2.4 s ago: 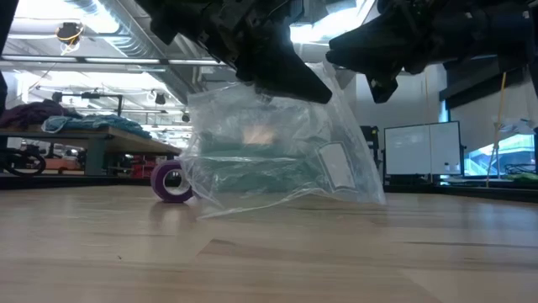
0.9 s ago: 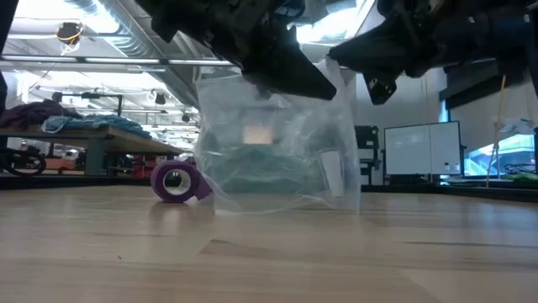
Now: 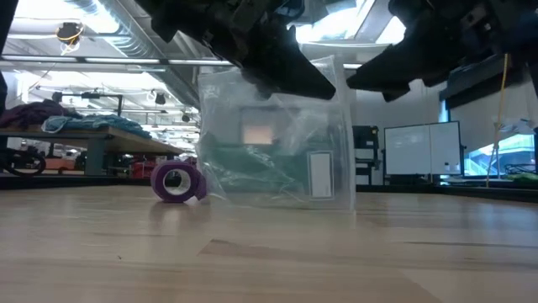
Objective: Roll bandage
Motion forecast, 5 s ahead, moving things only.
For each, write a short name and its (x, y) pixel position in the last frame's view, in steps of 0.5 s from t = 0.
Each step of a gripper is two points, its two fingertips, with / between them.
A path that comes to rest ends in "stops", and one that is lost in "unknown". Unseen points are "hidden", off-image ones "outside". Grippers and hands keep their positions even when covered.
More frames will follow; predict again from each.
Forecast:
clear plastic zip bag: (277, 137) (277, 136) (277, 136) (277, 136) (278, 136) (275, 134) (273, 132) (272, 130) (271, 131) (266, 130) (259, 122)
purple bandage roll: (177, 181) (177, 181) (177, 181) (177, 181) (177, 181) (177, 181) (177, 181) (177, 181) (176, 181) (173, 181) (163, 180)
robot's left gripper: (332, 95)/(332, 95) (333, 93)/(333, 93) (333, 94)/(333, 94) (333, 94)/(333, 94) (334, 92)/(334, 92) (334, 91)/(334, 91) (334, 86)/(334, 86) (334, 86)/(334, 86) (334, 86)/(334, 86) (333, 88)/(333, 88) (337, 80)/(337, 79)
robot's right gripper: (352, 77)/(344, 86) (345, 56)/(339, 68) (335, 60)/(327, 78) (331, 70)/(327, 78) (330, 72)/(329, 76) (334, 93)/(333, 94) (348, 103)/(344, 107) (347, 69)/(340, 81) (334, 74)/(332, 78) (331, 95)/(329, 98) (330, 109)/(328, 111)

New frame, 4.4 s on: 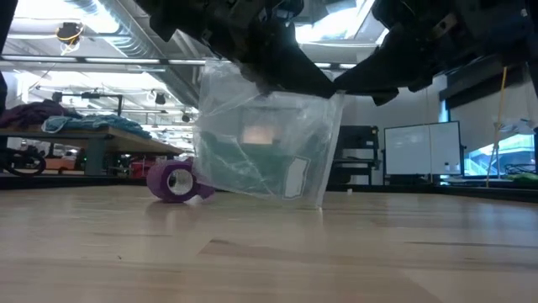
clear plastic zip bag: (267, 132) (259, 123) (261, 118) (248, 106) (250, 105) (255, 99) (263, 89) (270, 80) (287, 92) (299, 130) (296, 179)
purple bandage roll: (175, 181) (164, 180) stops
robot's left gripper: (333, 88)/(333, 88) (334, 86)/(334, 86) (345, 60)/(345, 60) (333, 42)/(334, 36) (340, 85)/(348, 68) (336, 114)/(344, 99) (340, 115)/(340, 114) (348, 54)/(348, 54) outside (259, 76)/(260, 72) (281, 104)/(288, 93)
robot's right gripper: (331, 92)/(329, 95) (329, 109)/(328, 111) (335, 118)/(333, 120) (330, 114)/(328, 117) (335, 125)/(333, 126) (335, 125)/(333, 127) (335, 125)/(333, 127) (334, 120)/(332, 122) (337, 137)/(335, 139) (332, 123)/(328, 132) (310, 93)/(306, 116)

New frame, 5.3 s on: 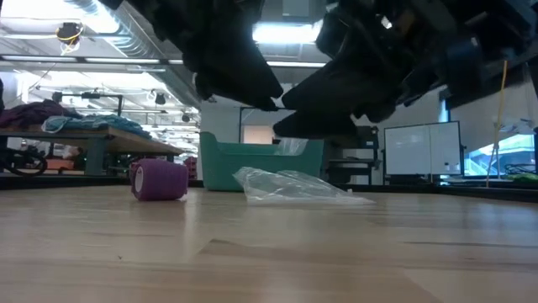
clear plastic zip bag: (298, 189) (298, 189) (296, 187) (300, 171) (304, 154) (305, 145) (303, 146) (299, 145) (292, 144) (291, 146) (299, 149)
robot's left gripper: (273, 108)/(280, 97) (293, 147)/(301, 145) (306, 201)/(315, 204) (304, 198)/(304, 198) (311, 128)/(311, 128) (305, 104)/(305, 104) (304, 105)/(305, 105) (311, 99)/(312, 99) (315, 96)/(315, 96) (314, 97)/(315, 96) (312, 100)/(312, 100)
robot's right gripper: (280, 103)/(273, 131) (368, 161)/(360, 157) (395, 193)/(388, 187) (378, 167)/(368, 168) (355, 112)/(338, 118) (334, 107)/(320, 97) (337, 102)/(324, 91) (336, 113)/(324, 100) (327, 118)/(318, 100) (342, 135)/(321, 118) (323, 122)/(317, 118)

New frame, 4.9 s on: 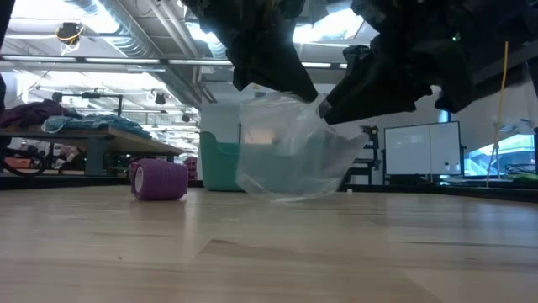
clear plastic zip bag: (296, 148) (307, 148) (314, 146) (272, 126) (230, 106) (148, 120) (132, 124) (129, 127) (129, 130) (126, 141) (120, 143)
purple bandage roll: (160, 179) (160, 179) (160, 179) (160, 179) (160, 179) (155, 178) (148, 177) (160, 177) (177, 178) (161, 179) (167, 180)
robot's left gripper: (312, 100)/(312, 99) (307, 103)/(308, 103) (305, 95)/(305, 95) (288, 84)/(288, 84) (231, 47)/(231, 47) (139, 89)/(139, 89) (113, 100)/(114, 100) (124, 77)/(124, 77) (132, 80)/(132, 80) (124, 99)/(124, 99) (122, 101)/(122, 101)
robot's right gripper: (324, 122)/(316, 116) (326, 124)/(326, 124) (329, 123)/(328, 123) (318, 119)/(317, 119) (238, 48)/(238, 49) (125, 83)/(125, 83) (106, 89)/(108, 88) (109, 117)/(120, 115) (109, 90)/(120, 93) (174, 105)/(184, 108) (154, 120)/(178, 123)

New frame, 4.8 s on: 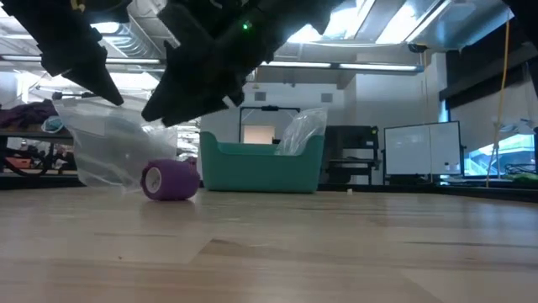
clear plastic zip bag: (119, 143) (120, 143) (125, 143) (126, 143) (127, 143) (128, 143) (130, 143) (129, 143) (140, 142) (148, 140) (151, 139)
purple bandage roll: (170, 180) (164, 179) (167, 180) (168, 179) (178, 178) (184, 178) (181, 180) (178, 177) (159, 83) (163, 102) (168, 92)
robot's left gripper: (122, 101)/(122, 101) (124, 102)/(124, 102) (129, 102)/(129, 103) (129, 102)/(129, 102) (129, 102)/(129, 103) (129, 102)/(129, 102) (131, 102)/(131, 102) (127, 105)/(127, 106) (136, 104)/(136, 104) (151, 101)/(151, 101) (150, 101)/(150, 101)
robot's right gripper: (149, 117)/(167, 123) (134, 136)/(165, 136) (148, 161)/(174, 154) (149, 164)/(174, 157) (173, 173)/(195, 159) (175, 161)/(196, 146) (184, 179)/(200, 162) (192, 167)/(194, 166) (175, 51)/(176, 50) (179, 91)/(180, 90) (182, 75)/(183, 74)

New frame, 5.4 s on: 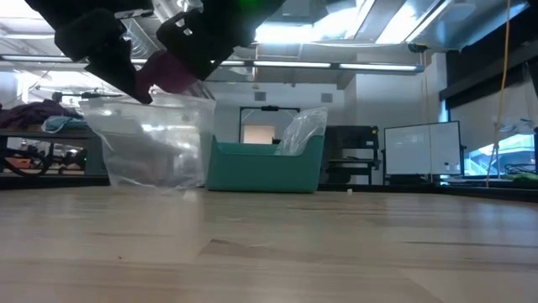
clear plastic zip bag: (153, 140) (148, 134) (149, 136) (155, 132) (152, 137) (151, 139) (151, 139) (141, 140) (152, 141) (154, 143) (153, 148)
purple bandage roll: (171, 72) (176, 99) (174, 105) (164, 119) (188, 161) (200, 173) (189, 174) (179, 175) stops
robot's left gripper: (151, 101)/(151, 101) (156, 100)/(156, 100) (159, 98)/(159, 98) (156, 94)/(156, 94) (156, 95)/(156, 95) (152, 98)/(152, 98) (153, 98)/(153, 98) (160, 93)/(160, 93) (163, 102)/(163, 102) (157, 109)/(157, 109) (162, 117)/(162, 117)
robot's right gripper: (192, 62)/(193, 61) (200, 95)/(201, 95) (192, 94)/(193, 93) (179, 99)/(180, 98) (188, 139)/(189, 138) (223, 169)/(234, 165) (137, 96)/(154, 89) (159, 119)/(170, 109) (126, 133)/(138, 126) (124, 134)/(139, 129) (116, 138)/(133, 135)

